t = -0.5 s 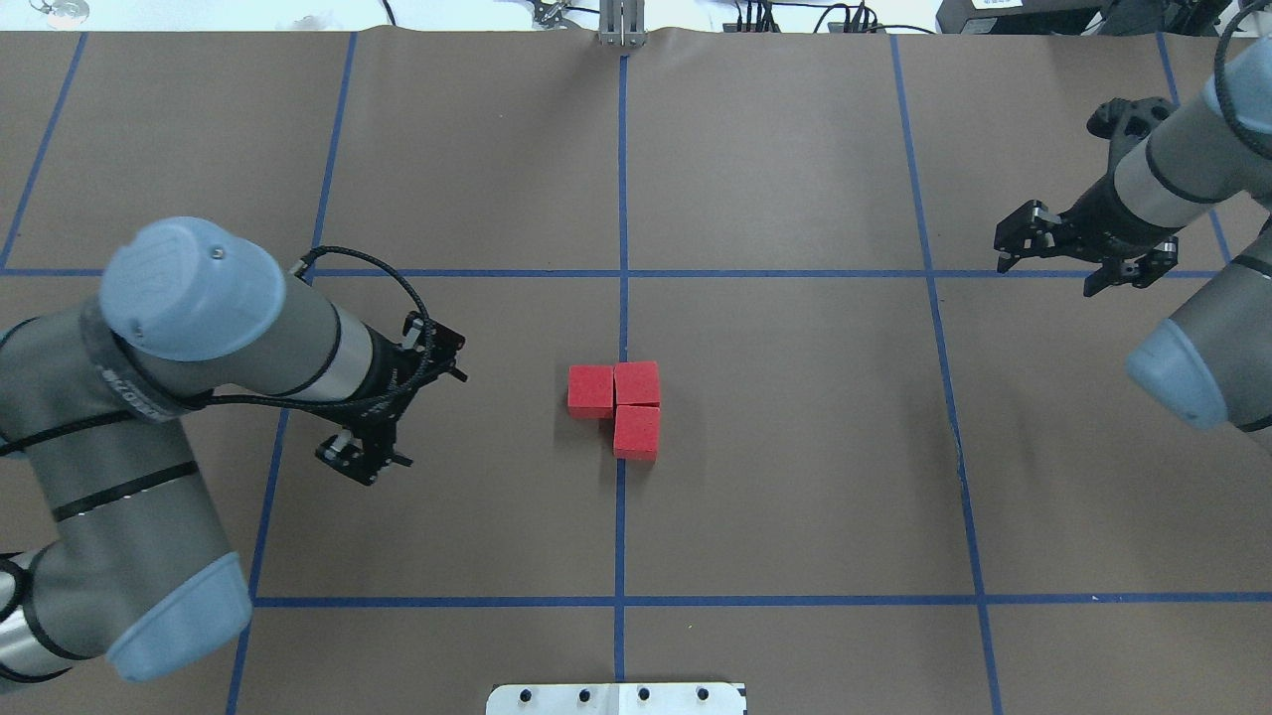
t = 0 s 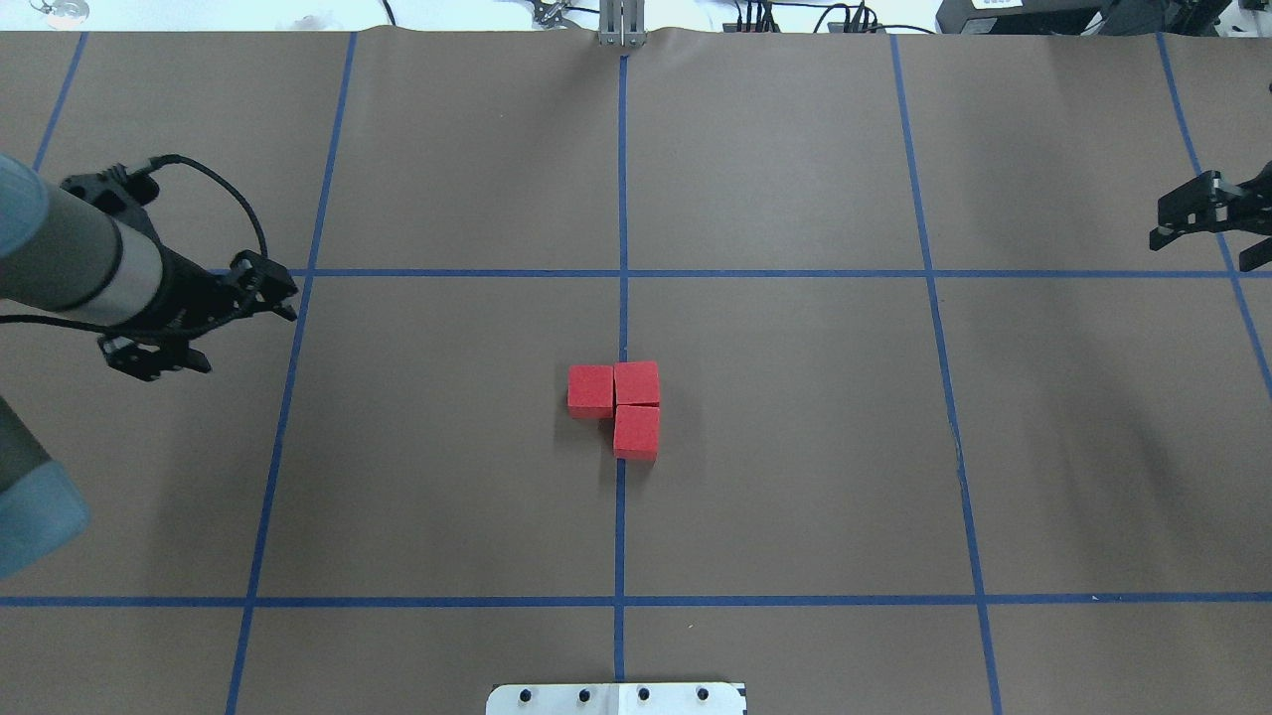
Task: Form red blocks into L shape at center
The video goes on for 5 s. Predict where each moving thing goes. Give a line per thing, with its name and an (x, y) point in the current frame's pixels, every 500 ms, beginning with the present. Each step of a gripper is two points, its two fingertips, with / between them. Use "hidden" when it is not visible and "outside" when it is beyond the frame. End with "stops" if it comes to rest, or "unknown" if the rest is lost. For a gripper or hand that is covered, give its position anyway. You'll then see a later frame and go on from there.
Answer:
robot's left gripper: (222, 365)/(298, 317) outside/(91, 256) outside outside outside outside outside outside stops
robot's right gripper: (1150, 245)/(1234, 264) outside outside outside outside outside outside outside outside outside outside

